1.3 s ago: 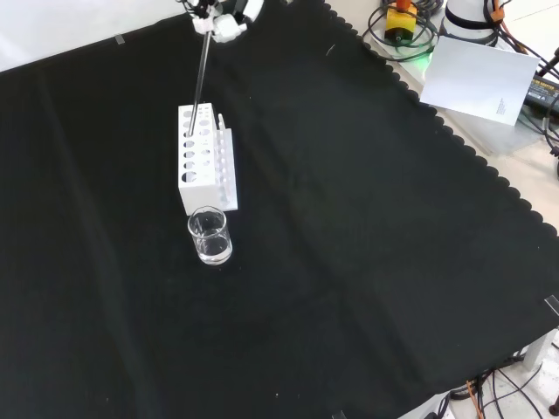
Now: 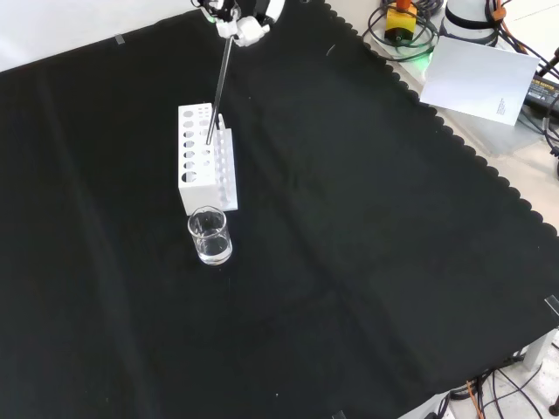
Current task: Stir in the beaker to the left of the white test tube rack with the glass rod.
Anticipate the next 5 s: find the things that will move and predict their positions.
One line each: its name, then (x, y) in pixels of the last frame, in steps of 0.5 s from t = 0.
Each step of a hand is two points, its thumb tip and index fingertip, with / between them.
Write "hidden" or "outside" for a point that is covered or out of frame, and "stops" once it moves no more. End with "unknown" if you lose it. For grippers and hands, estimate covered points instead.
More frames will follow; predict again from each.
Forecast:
glass stirring rod: (222, 76) (221, 87) (221, 98) (220, 109) (217, 127) (214, 145) (211, 163) (207, 173) (205, 178) (208, 183) (207, 189)
five-fingered robot hand: (237, 34)/(226, 30) (235, 44)/(224, 40) (233, 53)/(223, 51) (231, 63)/(221, 62) (227, 83)/(216, 84) (222, 103)/(212, 105) (218, 123)/(207, 127) (213, 135)/(203, 139) (210, 141)/(201, 145) (212, 146)/(203, 151) (212, 154)/(202, 159)

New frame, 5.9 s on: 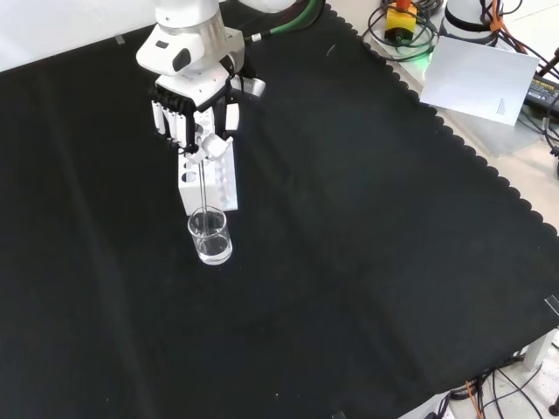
glass stirring rod: (203, 186) (211, 191) (205, 193) (210, 190) (211, 188) (211, 195) (206, 190) (213, 192) (210, 202) (204, 195) (209, 193)
five-fingered robot hand: (207, 152)/(197, 157) (216, 158)/(205, 163) (211, 159)/(201, 165) (215, 157)/(205, 162) (217, 154)/(206, 159) (218, 162)/(207, 168) (211, 156)/(201, 162) (219, 158)/(209, 164) (216, 171)/(207, 177) (209, 163)/(199, 168) (215, 159)/(205, 165)

